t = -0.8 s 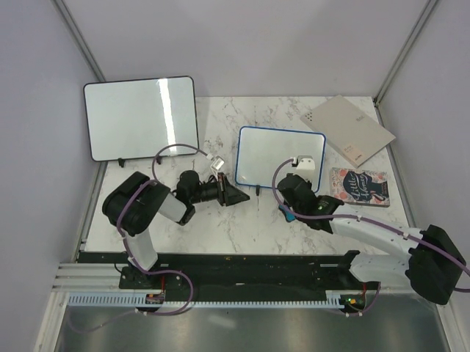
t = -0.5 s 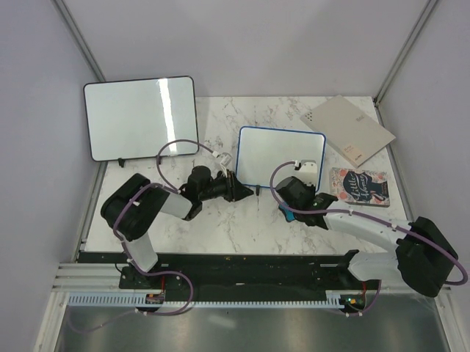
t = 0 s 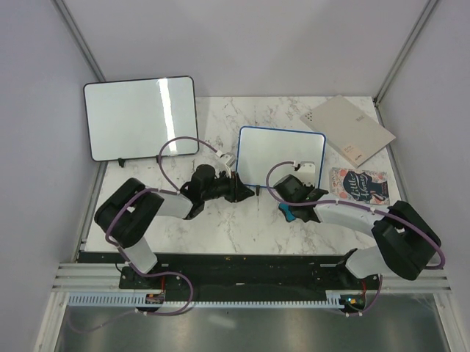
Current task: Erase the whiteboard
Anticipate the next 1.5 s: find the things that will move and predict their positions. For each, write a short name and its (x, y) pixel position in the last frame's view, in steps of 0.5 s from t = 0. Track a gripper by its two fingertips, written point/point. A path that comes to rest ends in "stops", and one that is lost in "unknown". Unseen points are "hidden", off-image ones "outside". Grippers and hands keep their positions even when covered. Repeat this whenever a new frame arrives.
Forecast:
robot's left gripper: (251, 191)/(254, 192) (250, 191)/(253, 193) (247, 192)/(251, 193) (224, 174)/(240, 178)
robot's right gripper: (302, 199)/(305, 199) (302, 195)/(304, 195) (297, 192)/(301, 192) (286, 183)/(311, 183)

